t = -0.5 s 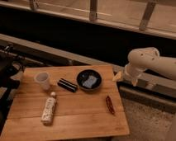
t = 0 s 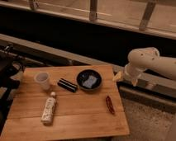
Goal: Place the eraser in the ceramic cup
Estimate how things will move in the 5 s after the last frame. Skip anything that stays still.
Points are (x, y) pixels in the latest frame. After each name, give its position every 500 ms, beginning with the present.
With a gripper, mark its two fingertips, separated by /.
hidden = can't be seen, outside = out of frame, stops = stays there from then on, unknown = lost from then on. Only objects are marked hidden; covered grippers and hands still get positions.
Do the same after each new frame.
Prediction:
robot's right gripper: (114, 81)/(133, 84) (114, 81)/(133, 84) (114, 81)/(133, 84) (114, 81)/(133, 84) (116, 82)/(124, 83) (114, 82)/(115, 82) (110, 82)/(111, 82) (108, 83)/(110, 83) (104, 82)/(106, 82) (99, 81)/(100, 81) (93, 81)/(101, 80)

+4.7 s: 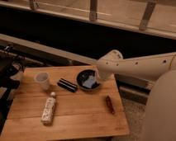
robot's right gripper: (99, 81)/(100, 81) (86, 81)/(98, 78) (67, 79)/(81, 71) (63, 77)/(69, 73) (61, 78)/(70, 72) (57, 82)/(73, 72) (57, 84)/(72, 74) (57, 85)/(73, 74) (53, 85)/(67, 73) (51, 88)/(64, 76) (53, 90)/(67, 79)

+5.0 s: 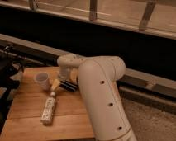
black eraser with white stripes: (67, 85) (66, 82) (64, 80) (62, 77) (61, 74) (59, 72) (57, 69) (55, 66) (54, 64) (52, 61) (50, 58)
robot's right gripper: (53, 90)/(67, 79) (56, 88)/(65, 81) (60, 86)/(63, 83) (61, 85)/(62, 84) (61, 84)/(63, 83) (61, 84)/(63, 82) (61, 81)/(63, 80) (57, 68)/(59, 67) (52, 57)/(54, 55) (49, 57)/(51, 55) (43, 55)/(45, 52)

